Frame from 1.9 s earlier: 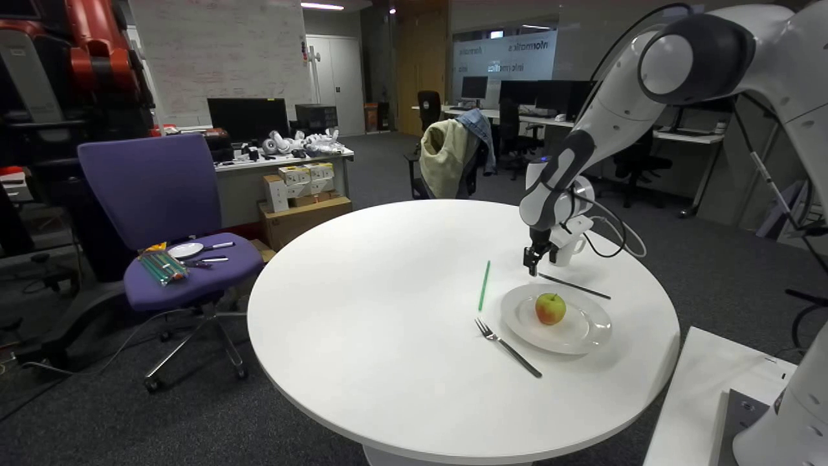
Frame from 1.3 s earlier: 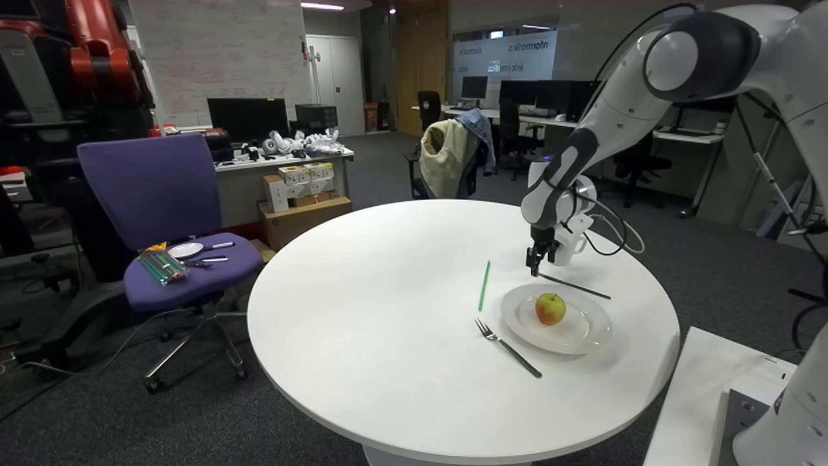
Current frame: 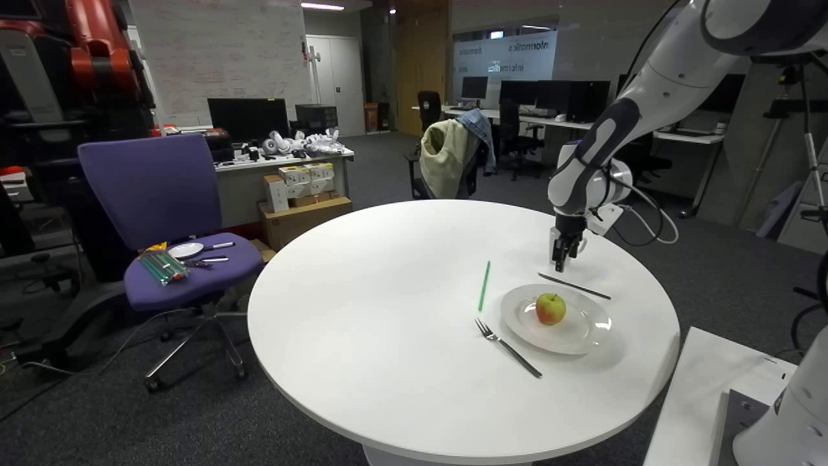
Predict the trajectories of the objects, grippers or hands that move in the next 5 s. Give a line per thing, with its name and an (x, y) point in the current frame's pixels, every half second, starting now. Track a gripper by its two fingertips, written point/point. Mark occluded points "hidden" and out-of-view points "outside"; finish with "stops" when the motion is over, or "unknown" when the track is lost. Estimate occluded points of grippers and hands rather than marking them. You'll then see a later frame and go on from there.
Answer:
gripper: (571, 257)/(559, 271) (595, 256)/(584, 270) (583, 271)/(575, 285) (576, 272)/(567, 286) (580, 267)/(570, 281) (585, 266)/(575, 278) (582, 271)/(576, 280) (575, 278)/(574, 280) (578, 278)/(578, 278) (576, 278)/(576, 278) (571, 279)/(571, 280)

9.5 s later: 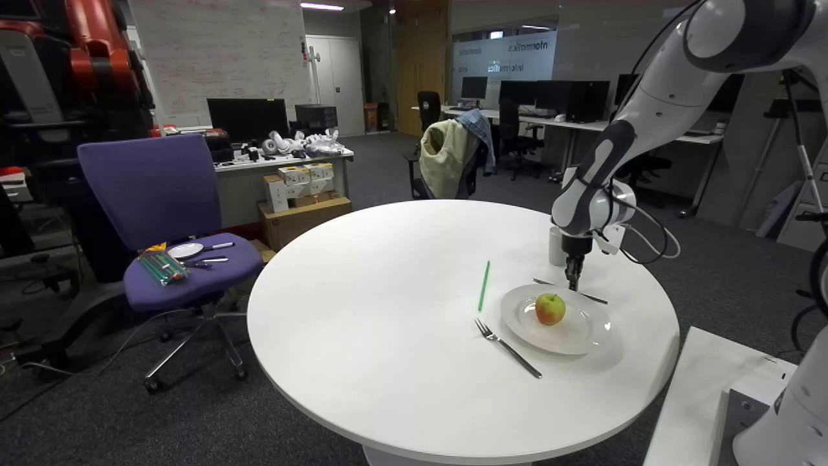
gripper: (573, 290)/(573, 290) (572, 290)/(572, 290) (572, 290)/(572, 290) (577, 290)/(577, 290) (583, 289)/(583, 290) (587, 290)/(587, 290) (587, 290)/(587, 290) (587, 291)/(587, 291) (587, 291)/(587, 291) (590, 292)/(590, 292) (594, 294)/(594, 294)

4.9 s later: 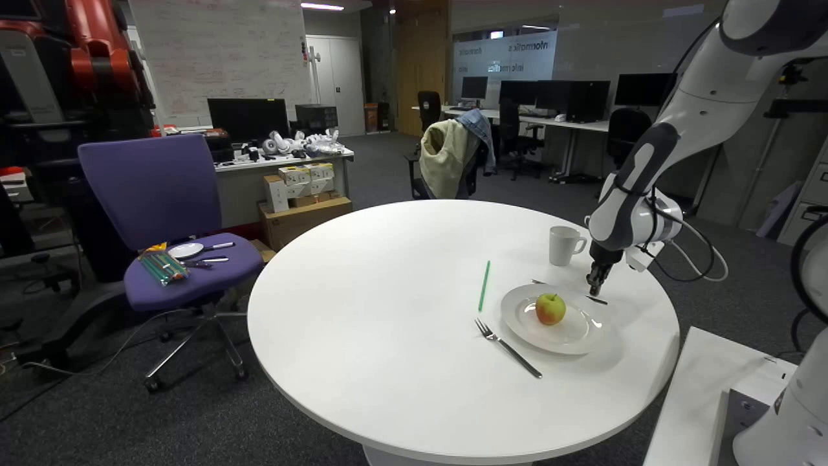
gripper: (593, 294)/(593, 294) (596, 297)/(596, 297) (598, 299)/(598, 299) (598, 299)/(598, 299) (598, 299)/(598, 299) (599, 299)/(598, 299) (598, 300)/(598, 300) (599, 300)/(599, 300) (603, 296)/(603, 296) (587, 276)/(587, 276) (583, 248)/(583, 248)

